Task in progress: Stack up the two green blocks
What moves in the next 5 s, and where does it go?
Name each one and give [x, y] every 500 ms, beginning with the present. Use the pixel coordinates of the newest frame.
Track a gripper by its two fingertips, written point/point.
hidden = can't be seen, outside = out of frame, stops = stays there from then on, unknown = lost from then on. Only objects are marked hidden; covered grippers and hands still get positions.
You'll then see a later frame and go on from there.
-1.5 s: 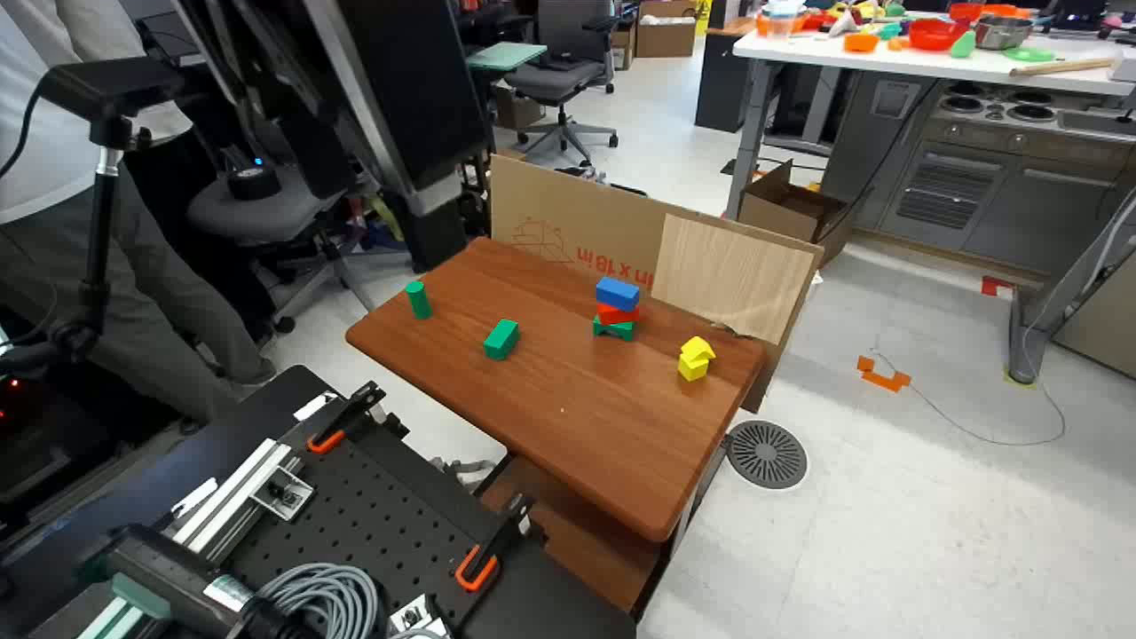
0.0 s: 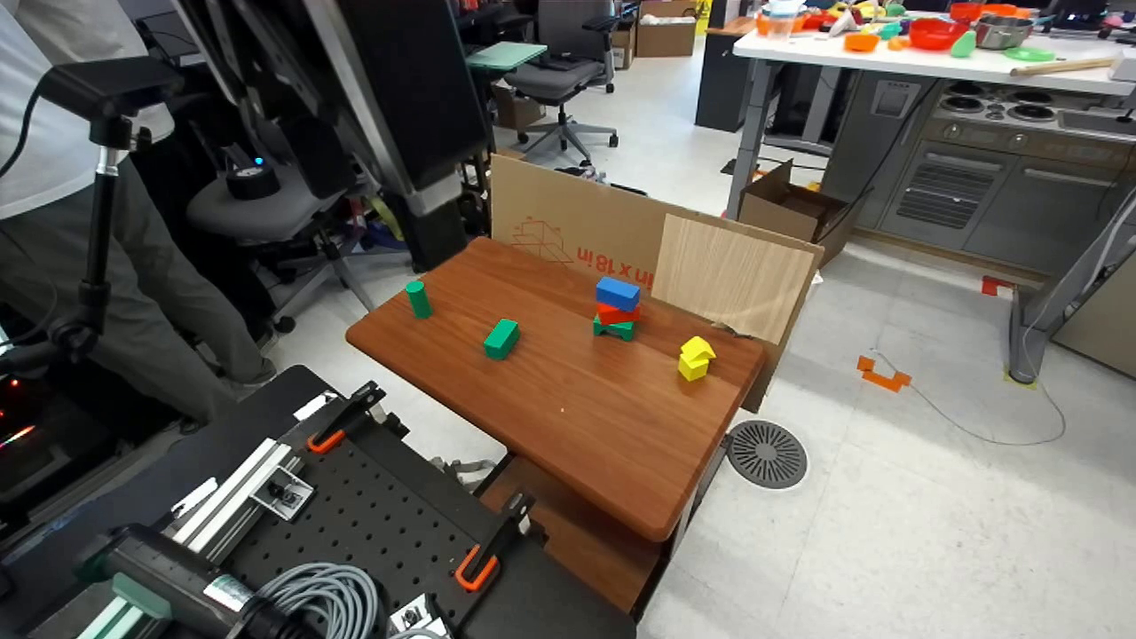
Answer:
black robot gripper: [334, 192]/[249, 156] [324, 192]/[246, 159] [314, 192]/[244, 162] [316, 191]/[254, 163] [331, 211]/[279, 182] [359, 259]/[313, 231] [394, 295]/[352, 268] [414, 316]/[376, 289] [423, 319]/[390, 291] [426, 305]/[398, 281] [425, 298]/[409, 284]

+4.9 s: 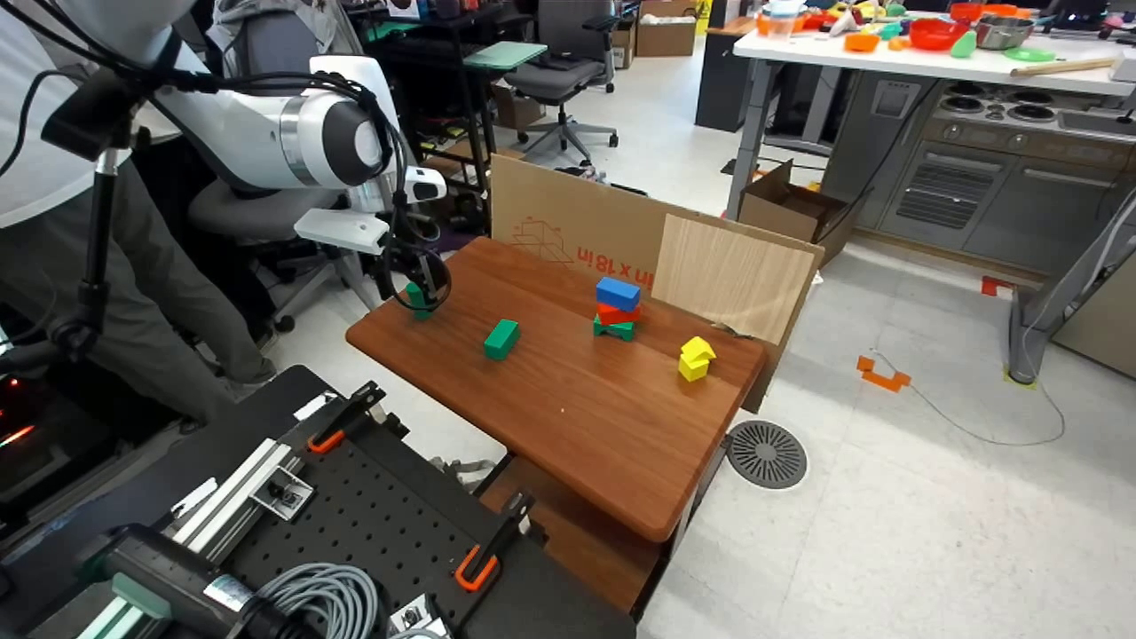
green cylinder block: [419, 302] [423, 301] [426, 300] [442, 296] [466, 289] [483, 294] [492, 313] [501, 330] [502, 329] [499, 326] [495, 322]
black robot gripper: [424, 298]/[408, 284] [427, 297]/[413, 284] [430, 297]/[417, 284] [446, 292]/[432, 281] [471, 286]/[455, 276] [489, 291]/[471, 282] [498, 308]/[480, 299] [506, 325]/[488, 316] [507, 324]/[489, 315] [505, 322]/[488, 312] [500, 318]/[482, 308]

